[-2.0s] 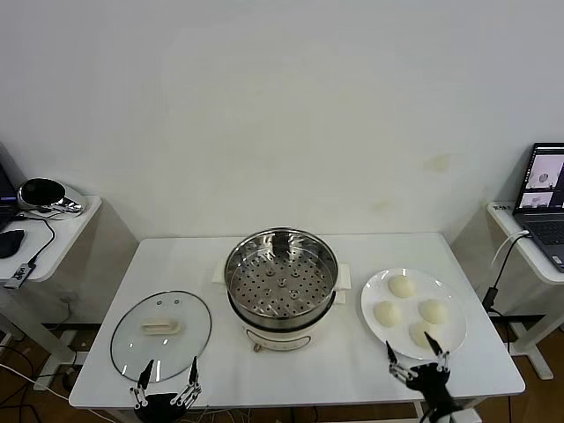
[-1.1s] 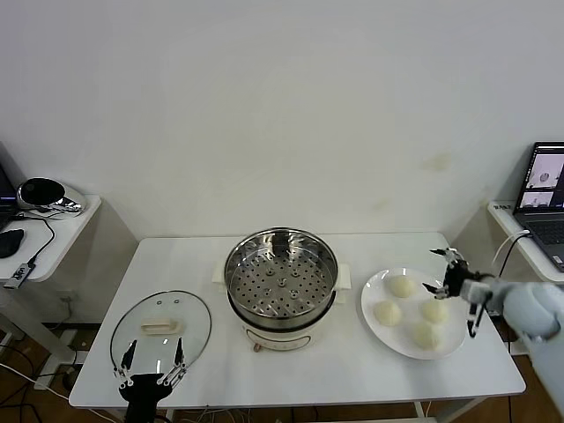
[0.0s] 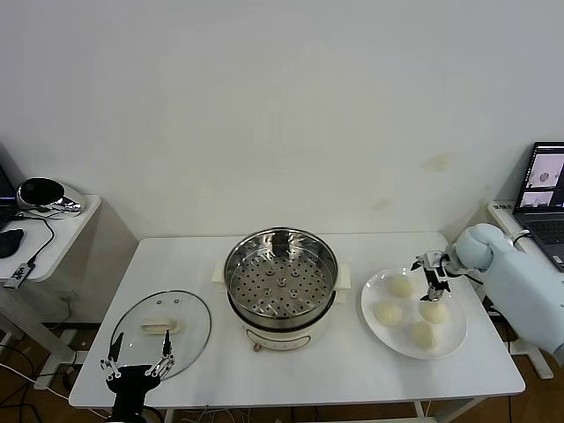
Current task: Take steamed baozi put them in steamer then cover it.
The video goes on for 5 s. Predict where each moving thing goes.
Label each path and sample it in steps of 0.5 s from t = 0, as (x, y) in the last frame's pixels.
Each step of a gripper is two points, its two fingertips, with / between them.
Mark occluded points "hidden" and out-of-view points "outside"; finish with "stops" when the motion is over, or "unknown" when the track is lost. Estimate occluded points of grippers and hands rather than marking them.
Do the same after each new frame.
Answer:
white baozi: (402, 286) (402, 286) (401, 285) (405, 279) (388, 247) (335, 222) (292, 239) (281, 249) (279, 252) stops
robot's left gripper: (123, 334)/(168, 332) (120, 334)/(165, 331) (120, 334)/(165, 331) (121, 334)/(166, 331) (123, 332)/(168, 329) (121, 330)/(165, 327) (112, 330)/(157, 326) (109, 328)/(156, 324) (109, 327)/(155, 322) (108, 324)/(155, 320) (114, 321)/(161, 318)
robot's right gripper: (415, 273)/(422, 301) (407, 272)/(414, 300) (403, 275)/(408, 297) (406, 271)/(410, 289) (386, 232)/(392, 252) (325, 213)/(336, 233) (284, 235)/(300, 251) (274, 246)/(293, 256) (269, 244)/(297, 254) (285, 222)/(311, 243) (376, 233)/(391, 266)

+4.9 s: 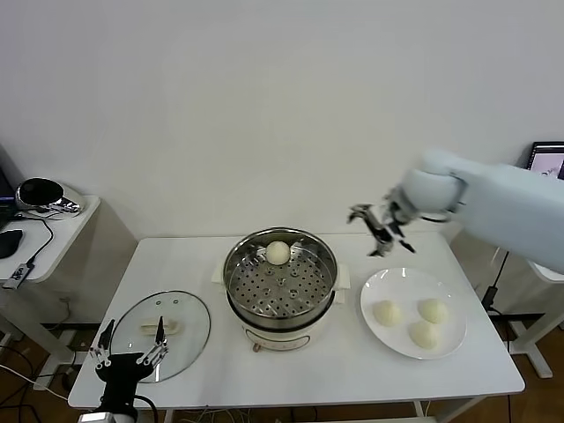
white baozi: (387, 313) (387, 313) (387, 313) (387, 313) (386, 312) (386, 302) (381, 266) (328, 235) (270, 254) (254, 272) (252, 278)
robot's right gripper: (358, 226)/(375, 257) (405, 268)/(416, 301) (408, 289)/(417, 321) (392, 295)/(401, 325) (390, 300)/(397, 323) (391, 299)/(396, 317) (392, 253)/(396, 272) (330, 219)/(333, 241) (278, 244)/(280, 265) (261, 261)/(263, 282) (261, 255)/(265, 286)

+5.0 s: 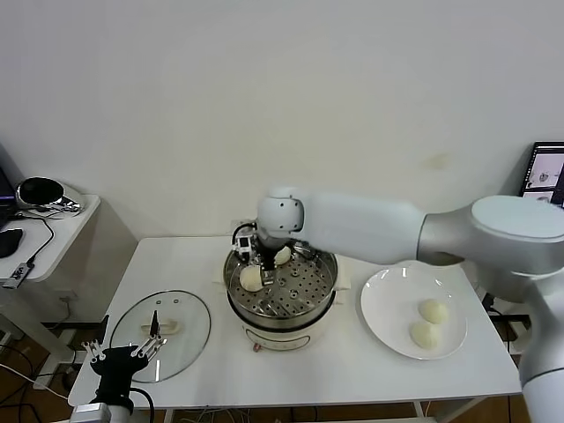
white baozi: (425, 334) (425, 334) (425, 334) (425, 334) (425, 334) (425, 333) (423, 323) (402, 289) (345, 277) (287, 265) (282, 289)
robot's left gripper: (108, 317)/(155, 312) (112, 315)/(159, 312) (116, 318)/(163, 315) (116, 326)/(162, 323) (112, 329)/(159, 325) (112, 328)/(159, 325) (111, 328)/(159, 324) (109, 323)/(157, 320) (102, 321)/(151, 317) (94, 319)/(143, 314) (94, 320)/(144, 314)
robot's right gripper: (261, 255)/(265, 286) (313, 232)/(321, 264) (394, 257)/(403, 290) (428, 294)/(441, 327) (430, 314)/(444, 347) (424, 320)/(436, 350) (425, 322)/(433, 343) (410, 273)/(417, 295) (345, 223)/(355, 245) (285, 255)/(304, 271) (269, 287)/(292, 296)

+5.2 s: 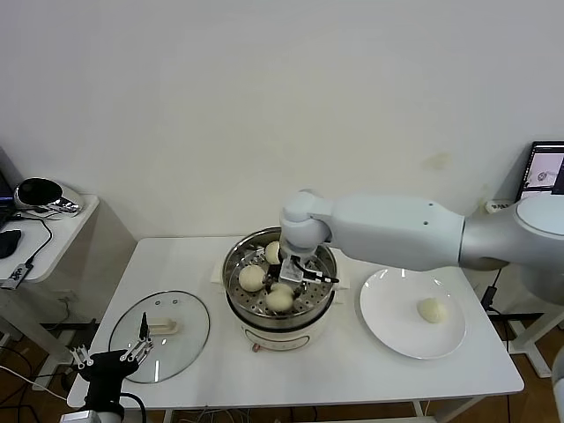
white baozi: (434, 310) (434, 310) (434, 310) (434, 310) (434, 310) (434, 310) (434, 310) (434, 303) (424, 268) (361, 236) (314, 247)
robot's left gripper: (94, 320)/(144, 314) (95, 320)/(144, 314) (99, 313)/(148, 308) (107, 312)/(155, 309) (105, 317)/(154, 314) (102, 320)/(151, 316) (104, 321)/(153, 317) (103, 322)/(152, 318) (104, 318)/(153, 314) (110, 314)/(158, 310) (104, 313)/(152, 309)
robot's right gripper: (271, 294)/(295, 301) (268, 285)/(301, 295) (318, 234)/(342, 261) (403, 243)/(417, 275) (436, 274)/(446, 305) (437, 291)/(446, 321) (437, 297)/(444, 325) (438, 301)/(443, 322) (434, 268)/(438, 289) (373, 218)/(377, 242) (318, 236)/(321, 259)

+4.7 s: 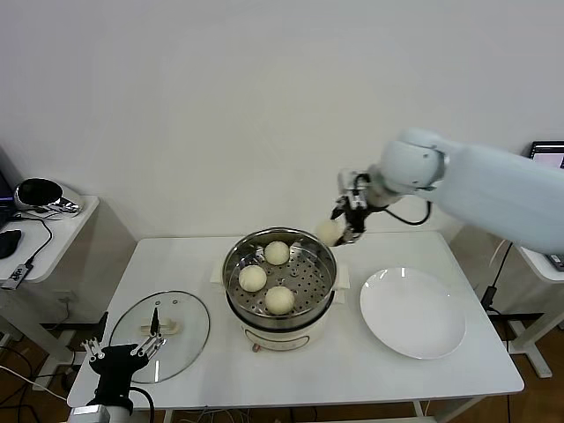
white baozi: (330, 232) (303, 257) (304, 263) (304, 269) (305, 274) stops
robot's left gripper: (109, 313)/(157, 310) (103, 313)/(152, 308) (103, 314)/(152, 309) (103, 315)/(151, 310) (96, 315)/(145, 310) (97, 324)/(145, 321) (98, 332)/(133, 346) (136, 321)/(147, 342) (144, 305)/(148, 326) (150, 294)/(153, 314) (153, 300)/(155, 308)
robot's right gripper: (344, 219)/(348, 243) (310, 245)/(313, 268) (314, 259)/(316, 281) (311, 253)/(313, 283) (310, 227)/(307, 260) (329, 196)/(305, 225) (428, 252)/(392, 260) (496, 298)/(454, 295) (522, 320)/(478, 313) (531, 328)/(485, 319) (530, 331)/(484, 322)

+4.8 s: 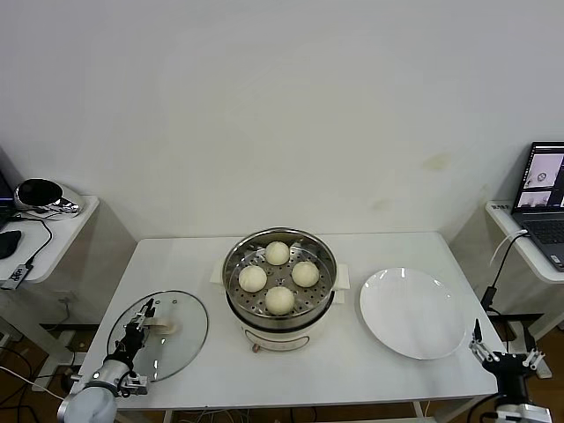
glass lid with cream handle: (158, 336) (148, 315) (138, 294) (177, 277) (221, 271) (247, 272) (273, 272) (279, 273) stops
robot's left gripper: (153, 298)/(155, 311) (147, 297)/(147, 299) (111, 270)/(113, 272) (149, 241)/(151, 244) (218, 227)/(219, 230) (259, 226)/(260, 229) (270, 233)/(270, 236) (275, 237)/(275, 240) (277, 236)/(278, 246) (261, 243)/(271, 269) (198, 284)/(236, 303)
robot's right gripper: (530, 330)/(484, 322) (526, 330)/(480, 322) (514, 326)/(469, 320) (498, 325)/(454, 321) (484, 325)/(440, 322) (481, 324)/(438, 321) (478, 324)/(435, 322) (479, 323)/(435, 322) (478, 323)/(435, 322) (475, 325)/(432, 324) (454, 328)/(413, 330)

